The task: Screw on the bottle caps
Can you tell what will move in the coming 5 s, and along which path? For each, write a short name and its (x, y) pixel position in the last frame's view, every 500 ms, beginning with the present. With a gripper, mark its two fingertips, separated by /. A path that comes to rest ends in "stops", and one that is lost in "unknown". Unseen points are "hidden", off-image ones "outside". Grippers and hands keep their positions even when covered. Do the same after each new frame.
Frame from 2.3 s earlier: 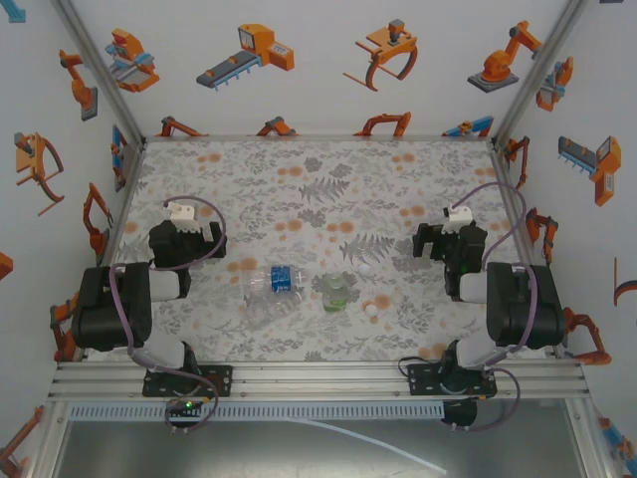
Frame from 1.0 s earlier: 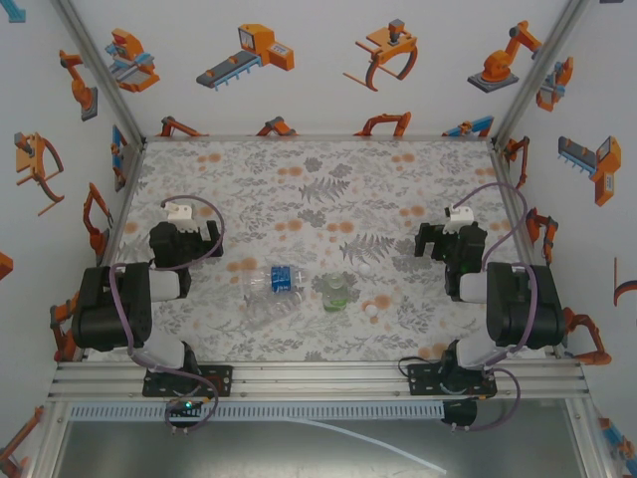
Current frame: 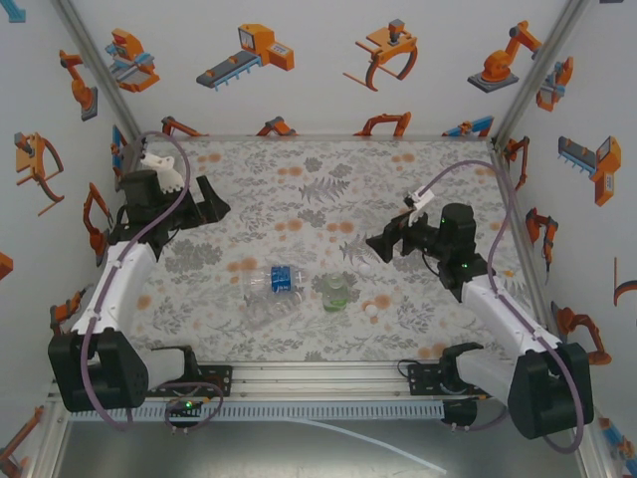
small clear bottle with green label: (335, 292) (335, 292) (335, 292) (335, 292) (334, 291) (332, 263) (329, 244) (329, 233) (331, 227) stops
robot's left gripper: (192, 198)/(221, 191) (199, 211)/(230, 210) (196, 208)/(228, 209) (198, 209)/(229, 209) (211, 211)/(240, 213) (255, 200)/(274, 218) (311, 219)/(312, 255) (336, 222)/(335, 252) (344, 229)/(342, 250) stops
robot's right gripper: (370, 226)/(391, 210) (339, 244)/(350, 217) (319, 265)/(323, 235) (318, 293)/(321, 265) (319, 290)/(321, 273) (317, 257)/(322, 240) (316, 225)/(322, 208) (317, 218)/(321, 201) (317, 216)/(322, 200) (322, 220)/(332, 196) (330, 216)/(337, 198)

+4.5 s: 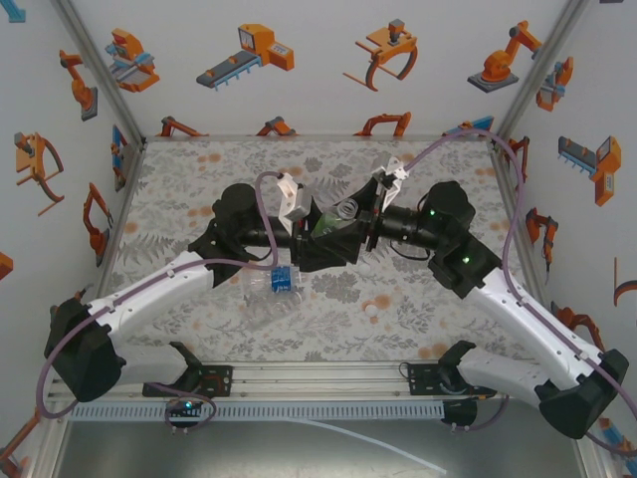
small clear bottle with green label: (333, 226) (330, 228) (330, 231) (332, 229) (315, 219) (307, 221) (299, 222) (291, 224) (292, 222) stops
robot's left gripper: (347, 230)/(345, 250) (344, 228)/(343, 249) (350, 233)/(347, 259) (349, 234)/(349, 255) (327, 225)/(332, 244) (294, 222)/(304, 236) (297, 224)/(306, 237) (300, 224)/(310, 237) stops
robot's right gripper: (322, 220)/(332, 196) (329, 216)/(337, 198) (328, 216)/(335, 199) (328, 219)/(337, 198) (338, 208)/(353, 185) (345, 209)/(367, 203) (358, 262)/(375, 262) (373, 285)/(389, 287) (393, 279)/(408, 283) stops

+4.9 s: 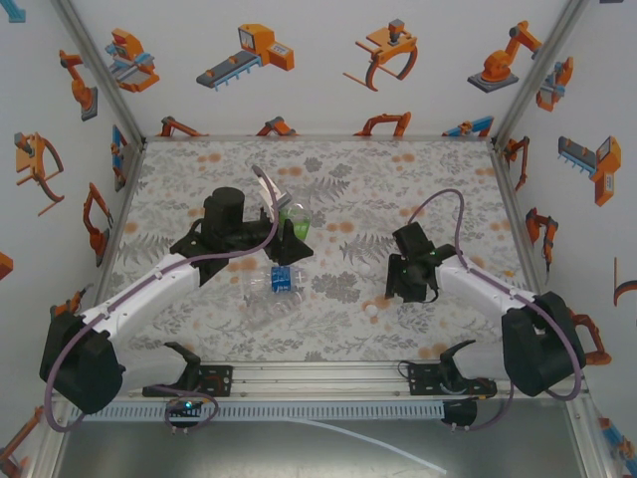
small clear bottle with green label: (295, 219) (295, 220) (295, 221) (294, 222) (294, 221) (294, 222) (293, 224) (292, 226) (292, 227) (292, 228) (295, 244)
translucent white bottle cap: (370, 290) (370, 290) (370, 290) (370, 290) (370, 290) (370, 290) (370, 290) (370, 290) (370, 289) (368, 284) (351, 256)
robot's left gripper: (305, 225)/(314, 236) (305, 225)/(314, 236) (305, 225)/(314, 237) (305, 227)/(314, 239) (303, 225)/(313, 237) (303, 225)/(313, 237) (302, 228)/(311, 239) (301, 230)/(311, 242) (301, 230)/(311, 241) (301, 230)/(310, 242) (301, 238)/(308, 255)
robot's right gripper: (390, 281)/(405, 284) (391, 285)/(404, 287) (381, 279)/(387, 281) (373, 264)/(378, 269) (388, 266)/(400, 272) (371, 262)/(389, 264) (364, 267)/(381, 268) (365, 269)/(379, 269) (366, 270)/(378, 270) (364, 265)/(375, 264) (344, 236)/(353, 229)

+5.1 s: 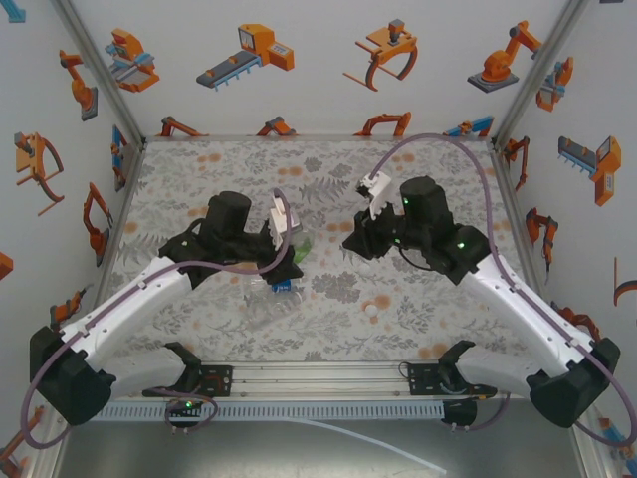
small clear bottle with green label: (296, 247) (298, 261) (301, 275) (299, 276) (299, 277) (299, 279) (301, 278) stops
translucent white bottle cap: (347, 250) (339, 254) (330, 258) (327, 261) (325, 264) (324, 267) (325, 267) (327, 267) stops
robot's left gripper: (303, 244)/(309, 261) (309, 269)/(308, 291) (309, 273)/(308, 294) (309, 275)/(307, 296) (309, 277)/(308, 298) (308, 281)/(306, 302) (310, 283)/(308, 304) (312, 275)/(312, 295) stops
robot's right gripper: (340, 228)/(348, 220) (328, 236)/(330, 222) (324, 252)/(325, 239) (321, 257)/(322, 243) (316, 261)/(316, 246) (314, 269)/(313, 254) (317, 261)/(321, 250) (331, 243)/(339, 246) (338, 242)/(344, 252) (331, 232)/(350, 240) (341, 239)/(356, 247)

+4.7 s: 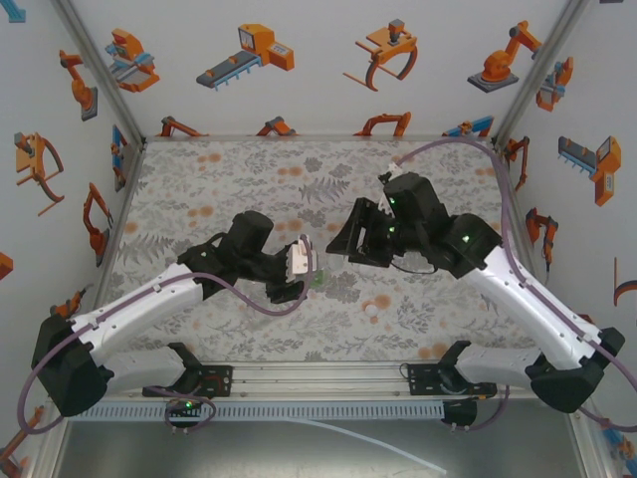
translucent white bottle cap: (327, 261) (328, 263) (328, 264) (328, 266) (330, 266) (335, 269) (337, 276) (334, 277) (330, 269) (330, 262) (333, 256)
robot's left gripper: (316, 270)/(316, 291) (312, 271)/(313, 292) (312, 271)/(312, 292) (312, 272)/(312, 293) (313, 271)/(313, 292) (318, 275)/(315, 297) (319, 282)/(315, 305) (319, 284)/(315, 306) (317, 279)/(315, 302) (316, 266)/(318, 288) (325, 261)/(325, 283)
robot's right gripper: (336, 230)/(353, 239) (340, 242)/(353, 251) (337, 242)/(346, 250) (336, 243)/(346, 252) (333, 241)/(342, 244) (330, 266)/(331, 252) (334, 282)/(331, 265) (331, 282)/(328, 266) (326, 267)/(328, 254) (338, 237)/(346, 243) (334, 224)/(350, 229)

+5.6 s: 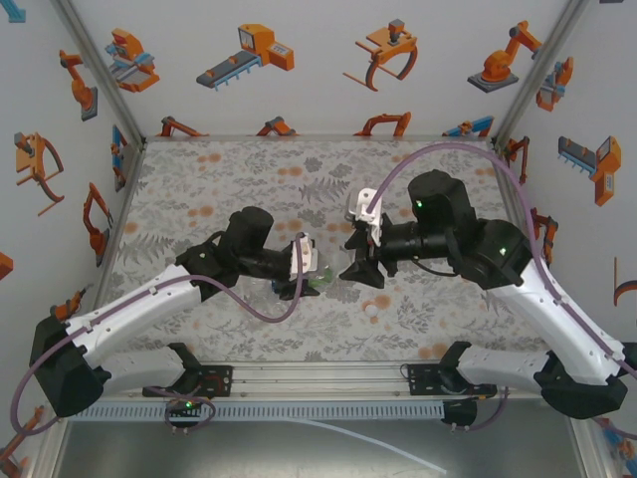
small clear bottle with green label: (318, 274) (320, 275) (320, 275) (320, 275) (322, 275) (326, 275) (326, 277) (322, 277) (323, 268) (348, 242) (373, 212)
translucent white bottle cap: (342, 261) (341, 263) (342, 262) (342, 261) (345, 262) (349, 265) (348, 265) (343, 264) (343, 257) (360, 226) (376, 198)
robot's left gripper: (328, 266)/(327, 288) (329, 268)/(327, 291) (326, 267)/(326, 289) (326, 266)/(326, 288) (332, 268)/(331, 290) (334, 269)/(331, 291) (335, 272)/(332, 295) (334, 272)/(331, 294) (330, 263)/(331, 285) (310, 229)/(319, 269) (264, 212)/(287, 240)
robot's right gripper: (333, 263)/(337, 238) (331, 268)/(332, 247) (334, 246)/(342, 238) (347, 236)/(358, 245) (342, 257)/(351, 237) (340, 272)/(341, 248) (337, 268)/(339, 248) (339, 254)/(345, 243) (353, 234)/(361, 238) (363, 210)/(374, 213) (374, 175)/(386, 175)

